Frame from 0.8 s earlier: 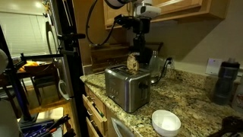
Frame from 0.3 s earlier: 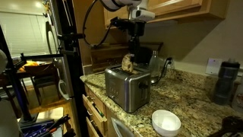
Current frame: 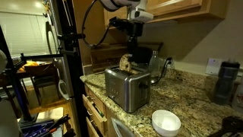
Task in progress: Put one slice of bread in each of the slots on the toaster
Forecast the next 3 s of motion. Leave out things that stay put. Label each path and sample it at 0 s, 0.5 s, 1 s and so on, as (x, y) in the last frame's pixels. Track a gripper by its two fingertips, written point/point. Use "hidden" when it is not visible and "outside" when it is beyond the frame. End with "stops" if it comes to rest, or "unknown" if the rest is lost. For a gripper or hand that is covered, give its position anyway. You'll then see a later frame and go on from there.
slice of bread: (126, 64) (125, 64) (125, 65) (125, 76) (126, 78) stops
black robot gripper: (129, 61)/(131, 60) (129, 62)/(131, 60) (129, 64)/(131, 62) (131, 67)/(134, 65) (131, 67)/(136, 65) (132, 67)/(139, 65) (132, 67)/(141, 65)

